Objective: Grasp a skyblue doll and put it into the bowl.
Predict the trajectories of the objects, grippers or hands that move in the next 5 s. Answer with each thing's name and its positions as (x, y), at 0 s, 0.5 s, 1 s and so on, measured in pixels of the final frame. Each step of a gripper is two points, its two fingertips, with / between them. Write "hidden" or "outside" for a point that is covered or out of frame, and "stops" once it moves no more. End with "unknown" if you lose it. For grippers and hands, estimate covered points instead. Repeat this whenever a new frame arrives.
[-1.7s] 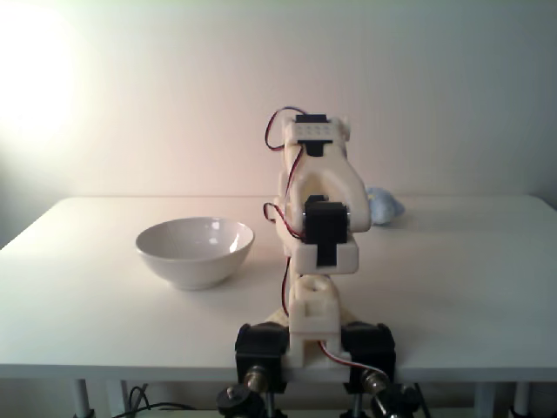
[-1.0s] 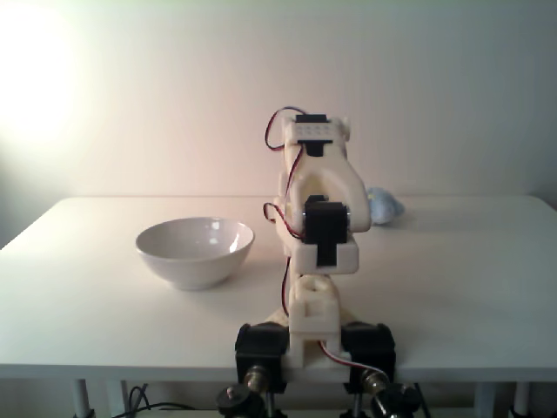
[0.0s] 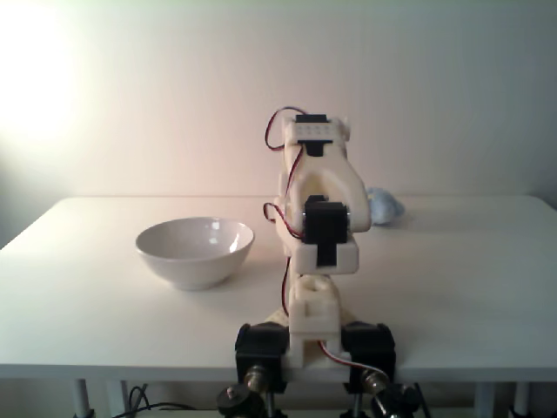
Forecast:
white robot gripper: (302, 243)/(309, 243) (305, 235)/(312, 235) (308, 226)/(315, 226) (312, 218)/(319, 218) (326, 173)/(333, 173) (341, 128)/(348, 128) (348, 119)/(360, 120) (350, 132)/(370, 134) (352, 145)/(381, 149) (333, 134)/(386, 152) (330, 138)/(392, 163)

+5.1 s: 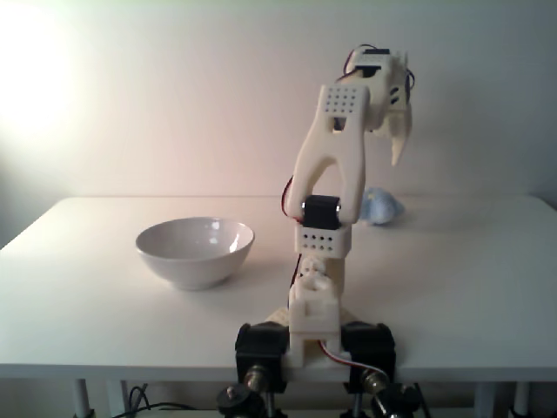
sky-blue plush doll: (377, 206) (377, 206) (377, 206) (377, 205) (378, 206) (376, 208) (374, 208) (372, 208) (367, 188) (356, 138) (346, 88)
white robot gripper: (331, 139)/(393, 165) (332, 157)/(397, 184) (331, 176)/(399, 202) (331, 187)/(400, 214) (331, 190)/(399, 216) (331, 192)/(399, 217) (350, 208)/(393, 218) (368, 217)/(388, 219) (372, 200)/(383, 200) (361, 153)/(372, 153) (350, 106)/(361, 107)

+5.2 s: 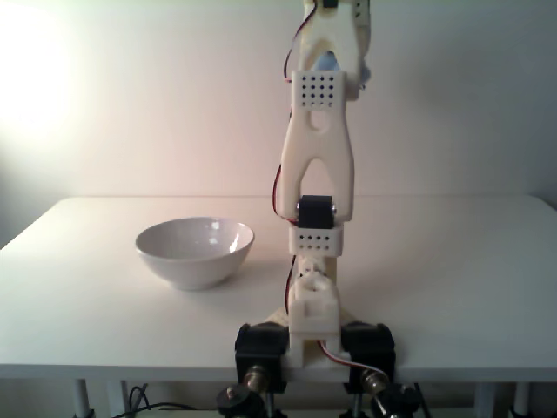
sky-blue plush doll: (341, 68) (295, 52) (241, 51) (204, 71) (192, 111) (177, 142) (178, 160) (182, 166) (185, 165) (187, 159) (187, 212)
white robot gripper: (346, 87)/(357, 88) (285, 66)/(298, 67) (231, 70)/(243, 69) (189, 92)/(201, 91) (173, 132)/(186, 130) (156, 163)/(169, 160) (157, 182)/(170, 178) (160, 189)/(178, 185) (151, 186)/(188, 183) (141, 172)/(200, 174) (126, 156)/(203, 170)

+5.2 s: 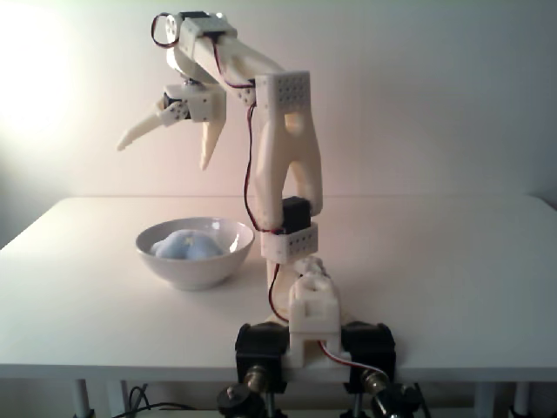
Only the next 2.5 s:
white robot gripper: (118, 150)/(203, 170) (142, 131)/(225, 155) (192, 115)/(252, 132) (259, 101)/(282, 105) (290, 148)/(302, 148) (312, 209)/(319, 209)

